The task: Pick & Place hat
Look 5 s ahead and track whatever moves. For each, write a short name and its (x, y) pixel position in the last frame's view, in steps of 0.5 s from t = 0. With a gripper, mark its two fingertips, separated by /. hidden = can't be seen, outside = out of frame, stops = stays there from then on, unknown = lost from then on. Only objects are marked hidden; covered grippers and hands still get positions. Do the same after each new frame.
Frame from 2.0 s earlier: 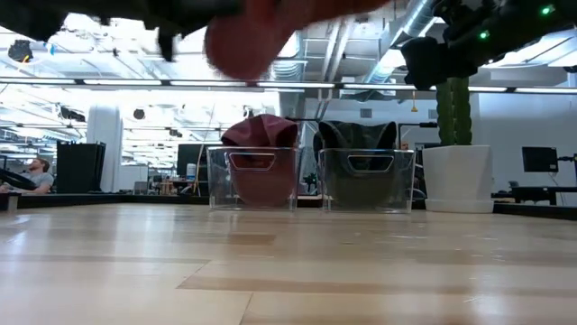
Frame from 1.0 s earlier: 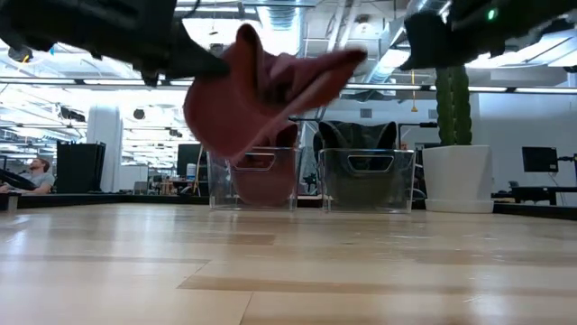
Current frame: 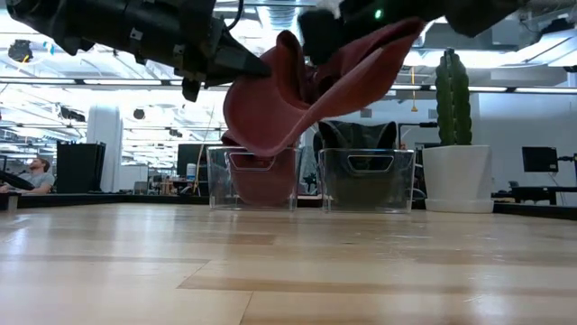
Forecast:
red baseball cap: (308, 88) (308, 90) (307, 86) (308, 80) (305, 80) (308, 79) (310, 78) (311, 77) (318, 75) (319, 75) (306, 93)
robot's left gripper: (268, 72)/(269, 71) (267, 69)/(268, 68) (264, 57)/(265, 56) (264, 60)/(264, 59) (264, 60)/(264, 59) (263, 60)/(264, 59) (263, 60)/(264, 59) (263, 60)/(264, 59) (263, 60)/(264, 59) (263, 60)/(264, 58) (261, 68)/(262, 67)
robot's right gripper: (301, 51)/(311, 48) (335, 68)/(342, 60) (352, 83)/(358, 74) (333, 62)/(341, 54) (333, 69)/(341, 62) (324, 58)/(331, 50) (329, 49)/(337, 41) (336, 44)/(344, 37) (350, 40)/(357, 32) (347, 24)/(354, 12) outside

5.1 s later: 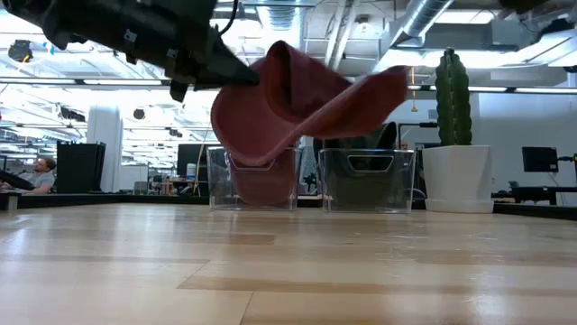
red baseball cap: (299, 103) (299, 105) (298, 106) (298, 107) (298, 107) (298, 106) (300, 106) (308, 130) (323, 133) (322, 87) (312, 65)
robot's left gripper: (257, 79)/(258, 78) (255, 86)/(255, 85) (257, 85)/(258, 84) (257, 84)/(258, 84) (257, 85)/(257, 84) (257, 84)/(258, 83) (258, 82)/(258, 81) (261, 80)/(262, 75) (260, 84)/(264, 70) (229, 38)/(227, 19) (216, 18)/outside
robot's right gripper: outside outside outside (367, 64)/(368, 66) (362, 94)/(364, 97) (361, 97)/(365, 99) (347, 117)/(351, 118) (347, 106)/(347, 106) (339, 84)/(339, 85) (328, 15)/(328, 15) outside

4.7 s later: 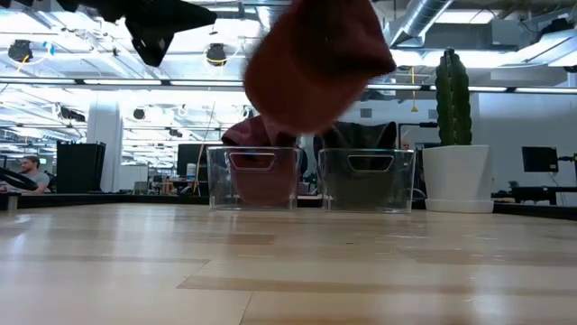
red baseball cap: (316, 59) (309, 69) (303, 80) (297, 90) (305, 84) (298, 88) (292, 98) (294, 99) (291, 97) stops
robot's left gripper: (217, 18)/outside (217, 21)/(212, 2) (205, 17)/outside (225, 24)/(228, 10) outside (259, 7)/outside (266, 41)/(274, 36) (266, 33)/(276, 34) (267, 17)/(278, 17) (269, 31)/(279, 31) (269, 35)/(273, 34)
robot's right gripper: outside (280, 22)/(281, 22) (262, 49)/(262, 49) (280, 29)/(280, 29) (287, 21)/(287, 21) (290, 33)/(290, 33) (286, 47)/(287, 48) (290, 49)/(290, 50) (283, 43)/(284, 43) (282, 40)/(283, 41) (282, 38)/(283, 38)

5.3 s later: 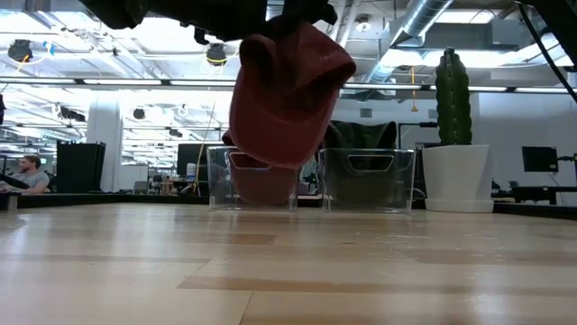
red baseball cap: (288, 93) (275, 84) (262, 74) (262, 69) (267, 67) (271, 67) (269, 70) (269, 73) (270, 77) (273, 97) (271, 121)
robot's left gripper: (269, 32)/(269, 32) outside (241, 9)/(241, 9) (246, 10)/(251, 8) (243, 8)/(248, 2) (270, 4)/outside (264, 14)/(266, 11) (265, 14)/(265, 14) (264, 20)/(264, 20) (263, 31)/(263, 31) (270, 62)/(270, 62)
robot's right gripper: (280, 35)/(283, 38) (278, 34)/(285, 40) (279, 30)/(279, 31) (279, 25)/(279, 25) (290, 24)/(290, 24) (286, 18)/(286, 18) (289, 20)/(289, 20) (287, 21)/(287, 23) (299, 30)/(302, 39) outside outside

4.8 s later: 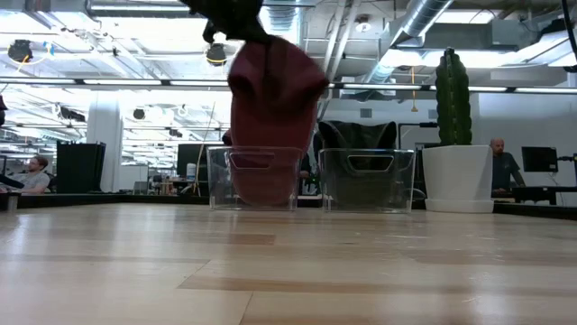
red baseball cap: (274, 109) (266, 138) (260, 147) (260, 149) (260, 151) (259, 154) (260, 155) (258, 155) (256, 156) (255, 161) (255, 163)
robot's left gripper: (268, 40)/(268, 40) (265, 79)/(265, 79) (252, 99)/(252, 99) (246, 104)/(246, 104) (249, 109)/(249, 109) (242, 112)/(243, 112) (240, 119)/(249, 117) (228, 114)/(242, 111) (212, 116)/(228, 114) (211, 122)/(228, 121) (209, 117)/(226, 120)

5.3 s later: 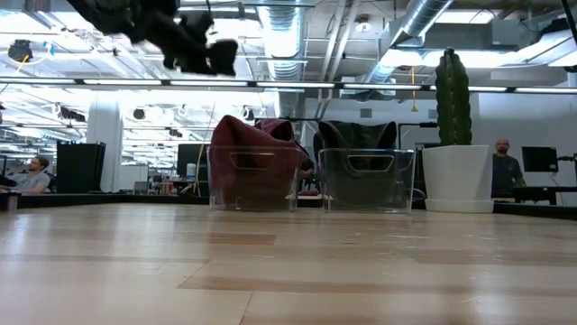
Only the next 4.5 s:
robot's left gripper: (217, 76)/(234, 77) (206, 71)/(212, 58) (195, 80)/(197, 66) stops
robot's right gripper: outside (264, 17)/(264, 17) (250, 93)/(250, 93) (236, 120)/(236, 120) (243, 131)/(243, 131) (257, 118)/(257, 118) (268, 103)/(268, 103) (250, 87)/(250, 87) (234, 143)/(234, 143) (253, 140)/(253, 140)

